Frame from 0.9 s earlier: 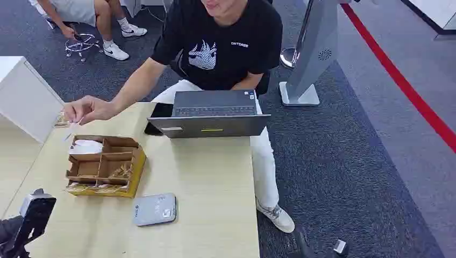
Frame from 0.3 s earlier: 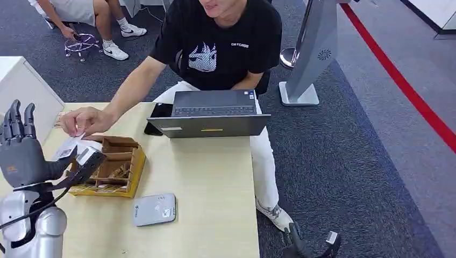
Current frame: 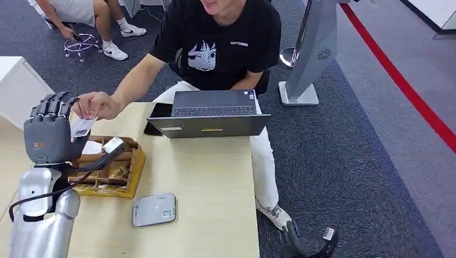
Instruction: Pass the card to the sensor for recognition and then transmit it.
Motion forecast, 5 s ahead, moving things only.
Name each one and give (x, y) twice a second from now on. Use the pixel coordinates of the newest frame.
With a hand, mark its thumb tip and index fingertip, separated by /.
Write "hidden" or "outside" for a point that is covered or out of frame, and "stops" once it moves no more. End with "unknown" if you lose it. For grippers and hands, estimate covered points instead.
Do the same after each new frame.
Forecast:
white card: (81, 128) (84, 108) (110, 145) (134, 190) (146, 212) (146, 210) (139, 187) (132, 164) (121, 138) (117, 117) (97, 118)
left robot hand: (88, 133)/(76, 99) (88, 114)/(83, 104) (101, 152)/(108, 140) (133, 199)/(133, 185) (148, 221)/(146, 209) (148, 218)/(146, 207) (140, 196)/(138, 183) (130, 173)/(130, 159) (117, 146)/(118, 132) (119, 139)/(114, 119) (123, 179)/(112, 144)
right robot hand: (289, 222)/(284, 228) (286, 220)/(282, 227) (290, 223)/(285, 228) (304, 241)/(298, 249) (312, 249)/(305, 257) (312, 248)/(305, 257) (305, 240)/(298, 256) (298, 231)/(292, 251) (293, 222)/(287, 231) (290, 221)/(285, 227) (297, 231)/(291, 249)
seated man's hand: (96, 116)/(90, 118) (98, 100)/(84, 94) (104, 115)/(98, 115) (109, 117)/(103, 117) (109, 116)/(104, 117) (111, 113)/(106, 114) (118, 107)/(111, 110) (124, 106)/(116, 109) (128, 121)/(118, 121) (125, 110)/(117, 109) (104, 111)/(98, 112)

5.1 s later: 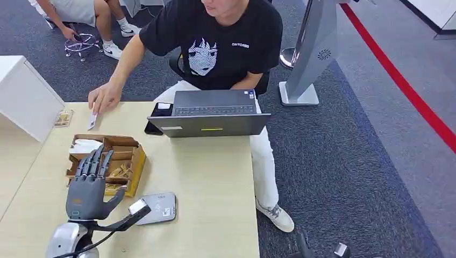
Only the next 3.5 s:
white card: (93, 120) (76, 120) (80, 119) (88, 119) stops
yellow patterned card: (108, 188) (108, 188) (108, 188) (108, 188) (109, 187) (96, 155) (68, 151) (61, 151)
left robot hand: (123, 189)/(112, 151) (115, 200)/(110, 161) (111, 201)/(108, 163) (110, 192)/(108, 172) (108, 190)/(108, 182) (96, 163)/(95, 156) (60, 148)/(65, 137) (50, 147)/(56, 138)
right robot hand: (299, 233)/(293, 254) (302, 235)/(294, 255) (303, 235)/(295, 256) (302, 235)/(294, 256) (302, 235)/(294, 256) (301, 234)/(294, 255) (296, 229)/(289, 239) (293, 226)/(287, 232)
seated man's hand: (99, 113)/(94, 114) (88, 108)/(78, 114) (92, 109)/(82, 114) (105, 110)/(95, 111) (112, 114)/(105, 116) (120, 120)/(82, 130) (85, 130)/(64, 134) (62, 134)/(51, 134)

